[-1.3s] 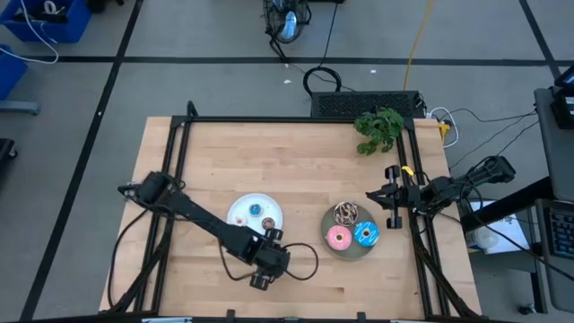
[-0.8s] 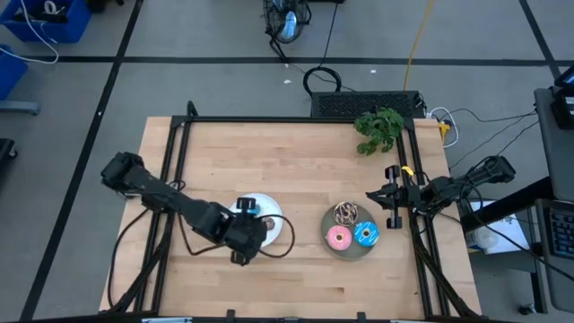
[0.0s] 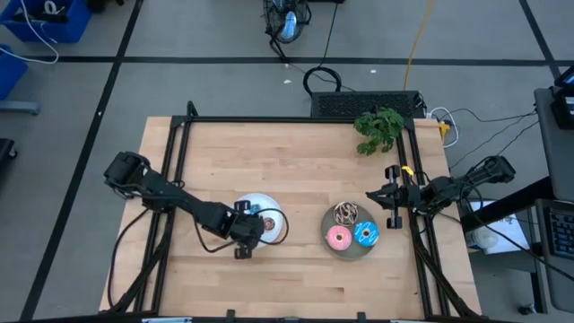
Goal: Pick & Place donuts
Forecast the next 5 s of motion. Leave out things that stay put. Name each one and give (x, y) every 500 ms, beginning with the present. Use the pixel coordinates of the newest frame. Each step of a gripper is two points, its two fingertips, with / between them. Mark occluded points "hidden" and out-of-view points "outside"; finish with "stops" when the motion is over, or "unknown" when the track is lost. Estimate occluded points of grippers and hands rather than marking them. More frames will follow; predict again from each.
robot's left gripper: (256, 228)/(256, 236) (256, 225)/(255, 239) (258, 220)/(257, 239) (250, 210)/(250, 229) (229, 183)/(229, 183) (214, 181)/(214, 182) (215, 188)/(215, 188) (223, 194)/(223, 194) (226, 196)/(226, 196) (228, 191)/(228, 193) (228, 190)/(228, 193)

